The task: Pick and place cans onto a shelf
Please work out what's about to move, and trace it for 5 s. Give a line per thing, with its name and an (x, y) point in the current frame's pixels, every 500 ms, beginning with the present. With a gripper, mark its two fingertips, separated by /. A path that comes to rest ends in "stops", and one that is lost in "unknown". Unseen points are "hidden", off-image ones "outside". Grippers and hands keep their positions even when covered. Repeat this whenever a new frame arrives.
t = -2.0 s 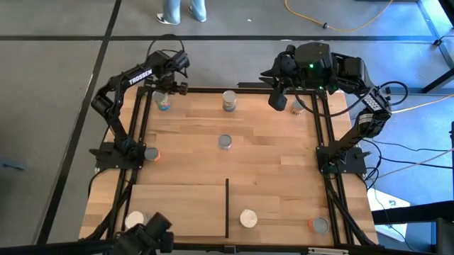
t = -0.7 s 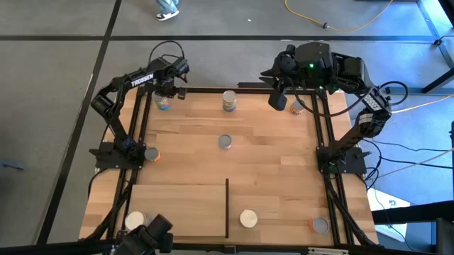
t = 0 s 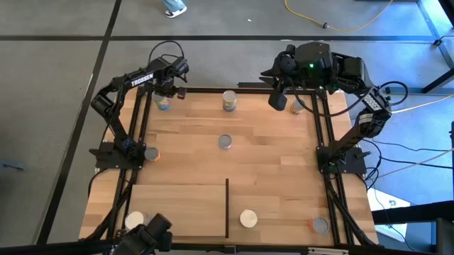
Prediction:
can with blue label: (162, 101) (162, 101) (160, 101) (161, 101) (166, 102) (175, 105) (186, 113) (185, 126) (181, 154) (164, 184) (155, 193)
robot's left gripper: (164, 96)/(166, 97) (165, 97)/(167, 97) (163, 99)/(165, 99) (163, 99)/(163, 99) (169, 98)/(169, 98) (180, 102)/(180, 102) (189, 110)/(189, 110) (189, 130)/(189, 130) (182, 161)/(182, 161) (164, 190)/(164, 190) (148, 199)/(148, 199)
robot's right gripper: (259, 78)/(260, 74) (259, 78)/(260, 74) (259, 78)/(260, 74) (259, 78)/(260, 74) (259, 78)/(260, 74) (259, 78)/(260, 74) (260, 78)/(261, 74) (269, 76)/(270, 72) (273, 75)/(275, 71) stops

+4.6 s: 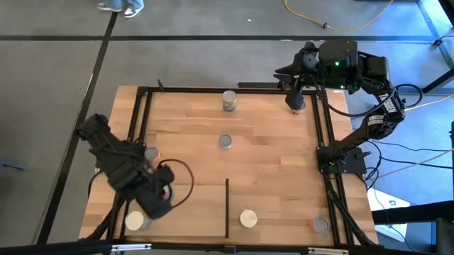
can with blue label: (160, 190) (153, 194) (146, 199) (140, 202) (140, 201) (138, 198) hidden (137, 197) stops
robot's left gripper: (160, 193)/(160, 193) (145, 200)/(145, 200) (138, 199)/(138, 199) (136, 197)/(136, 197) (136, 197)/(137, 198) (138, 196)/(139, 197) (156, 192)/(156, 192) (175, 173)/(175, 173) (178, 157)/(178, 157) (175, 154)/(175, 154) (175, 154)/(175, 154)
robot's right gripper: (273, 75)/(275, 72) (273, 75)/(275, 72) (273, 75)/(275, 72) (273, 75)/(275, 72) (273, 75)/(275, 72) (273, 75)/(275, 72) (276, 80)/(277, 76) (283, 113)/(282, 109) (282, 160)/(280, 157) (265, 173)/(264, 170) (263, 185)/(262, 183)

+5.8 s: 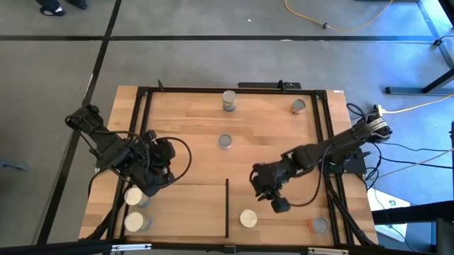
white-lidded can with yellow-green label: (248, 218) (248, 218) (248, 218) (248, 218) (248, 219) (246, 218) (244, 216) (245, 203) (247, 181) (242, 161) (233, 154)
robot's right gripper: (258, 201)/(256, 197) (251, 208)/(250, 204) (252, 213)/(252, 209) (252, 211)/(251, 207) (251, 213)/(251, 209) (247, 214)/(247, 210) (244, 206)/(244, 205) (245, 194)/(245, 193) (248, 174)/(248, 174) (241, 153)/(241, 153) (232, 147)/(232, 147)

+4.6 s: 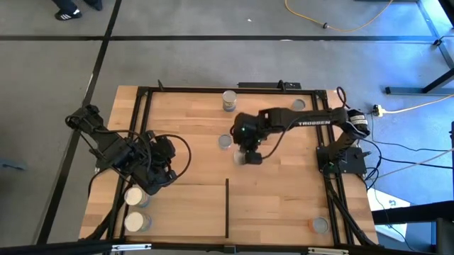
white-lidded can with yellow-green label: (241, 157) (231, 154) (221, 157) (221, 163) stops
robot's left gripper: (175, 155)/(175, 155) (176, 151)/(176, 151) (176, 150)/(176, 150) (176, 150)/(176, 150) (175, 153)/(175, 153) (172, 158)/(172, 158) (174, 154)/(175, 156) (192, 152)/(191, 155) (209, 165)/(207, 167) (215, 165)/(213, 168) (217, 166)/(215, 168)
robot's right gripper: (240, 150)/(240, 150) (229, 147)/(229, 147) (219, 150)/(219, 150) (220, 155)/(220, 154) (217, 156)/(217, 153) (212, 144)/(212, 141) (232, 139)/(232, 137) (251, 130)/(251, 128) (263, 126)/(263, 125) stops

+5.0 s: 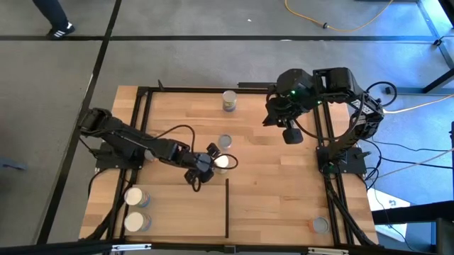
white-lidded can with yellow-green label: (221, 163) (222, 163) (223, 162) (222, 161) (215, 158) (212, 157) hidden (175, 196) (170, 206) (166, 215) (163, 218)
robot's left gripper: (217, 166)/(215, 168) (217, 167)/(215, 169) (219, 167)/(217, 169) (219, 166)/(219, 166) (217, 165)/(217, 165) (214, 157)/(214, 157) (198, 163)/(198, 163) (181, 192)/(181, 192) (169, 214)/(169, 214) (167, 223)/(167, 223) (164, 225)/(164, 225)

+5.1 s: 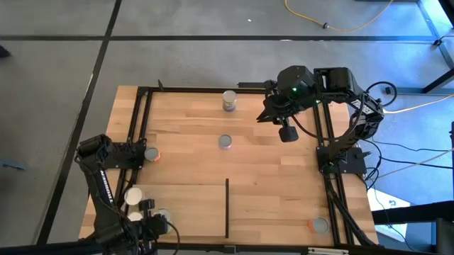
robot's left gripper: (164, 226)/(164, 226) (166, 229)/(166, 230) (165, 228)/(165, 229) (168, 222)/(168, 223) (166, 182)/(166, 183) (163, 141)/(163, 141) (158, 114)/(158, 115) (155, 107)/(155, 107) (154, 107)/(154, 107) (152, 103)/(152, 103) (151, 102)/(151, 102)
robot's right gripper: (258, 122)/(257, 120) (258, 122)/(257, 120) (258, 122)/(257, 120) (258, 122)/(257, 120) (251, 114)/(251, 112) (246, 95)/(246, 94) (241, 86)/(241, 85) (240, 83)/(240, 81) (236, 79)/(237, 75) (234, 83)/(235, 80) (235, 88)/(235, 84)

